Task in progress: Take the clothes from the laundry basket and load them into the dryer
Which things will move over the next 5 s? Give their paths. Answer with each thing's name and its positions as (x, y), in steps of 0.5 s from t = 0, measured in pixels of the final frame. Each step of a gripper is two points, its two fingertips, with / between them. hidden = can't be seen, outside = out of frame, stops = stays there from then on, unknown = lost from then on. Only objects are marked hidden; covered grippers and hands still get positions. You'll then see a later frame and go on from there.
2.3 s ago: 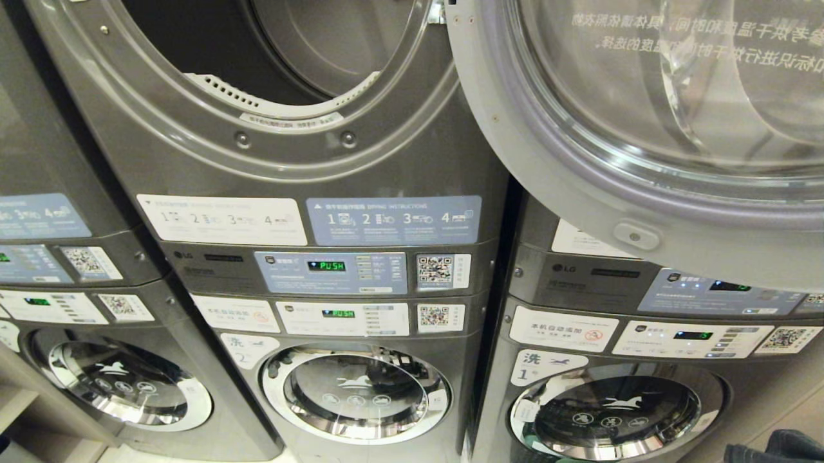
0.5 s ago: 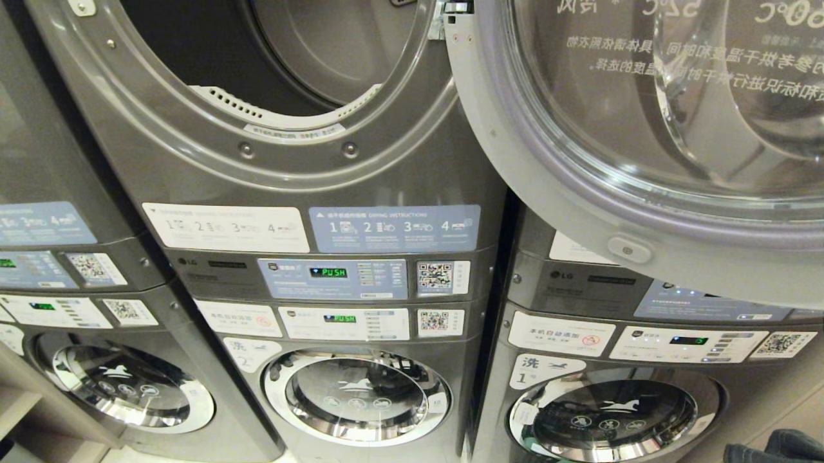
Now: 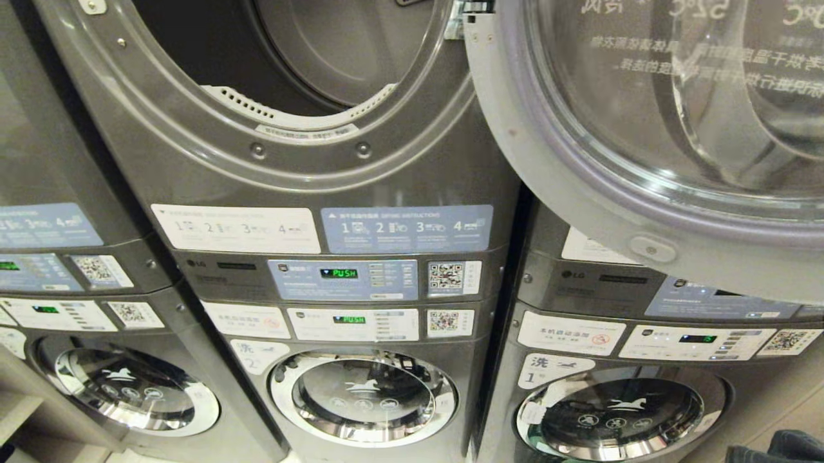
black T-shirt with white print: (788, 453) (788, 453) (788, 453) (788, 453) (788, 453) (788, 453) (788, 453) (788, 454) (788, 457) (798, 449) (797, 416)

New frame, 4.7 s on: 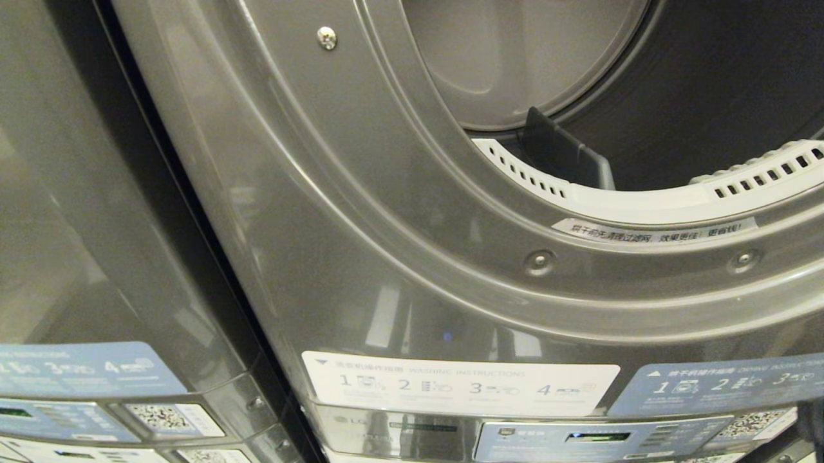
black T-shirt with white print: (811, 440) (785, 395) (740, 302) (674, 248) (657, 240) (647, 239) (640, 241) (639, 246) (637, 253) (641, 264) (652, 282)
robot's right gripper: outside outside outside outside outside outside outside outside (549, 10)/outside (526, 46)/(606, 39) (532, 86)/(609, 94)

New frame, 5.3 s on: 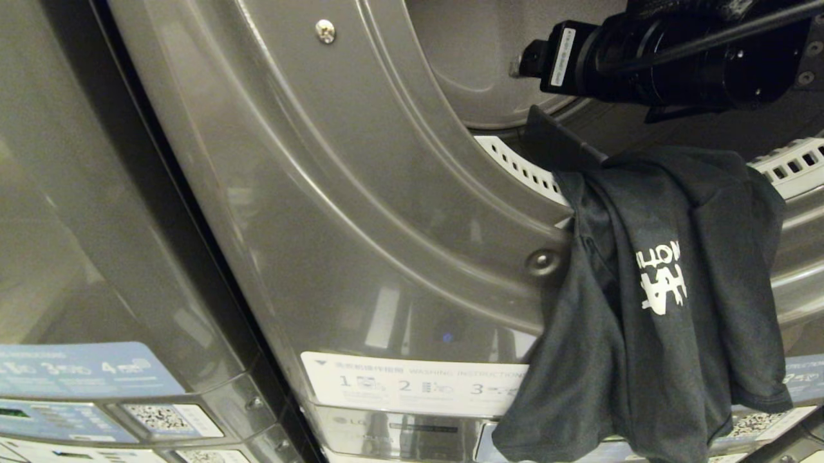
robot's right gripper: (521, 50)/(599, 69) outside outside outside (706, 200)/(783, 155) (675, 159)/(777, 130) (624, 159)/(734, 128) (597, 185)/(696, 156) (642, 198)/(703, 167) (803, 210)/(794, 155) outside

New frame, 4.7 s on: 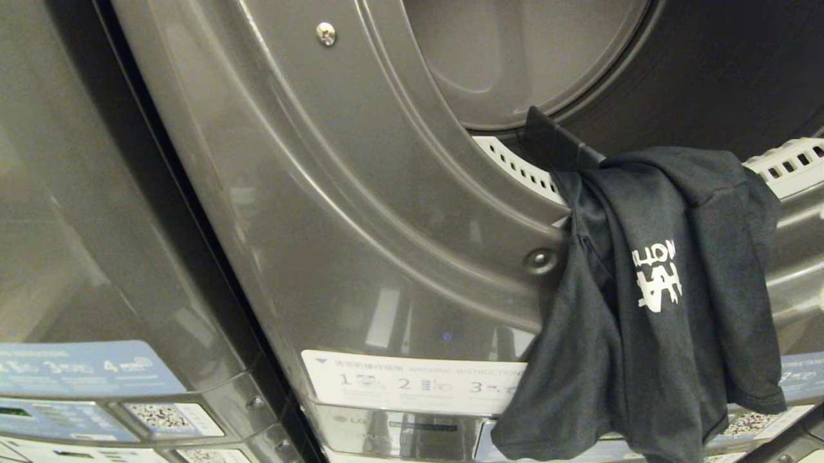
black T-shirt with white print: (657, 293) (657, 293) (657, 293) (657, 293) (657, 293) (647, 293) (644, 294) (644, 292) (645, 287) (647, 281) (638, 244)
robot's right gripper: outside outside (762, 418)/(776, 322) (740, 438)/(754, 341) (723, 462)/(727, 358) (678, 432)/(692, 342) (666, 399)/(678, 344) (673, 380)/(674, 375) (676, 342)/(677, 337) (685, 293)/(686, 287) (676, 213)/(676, 209)

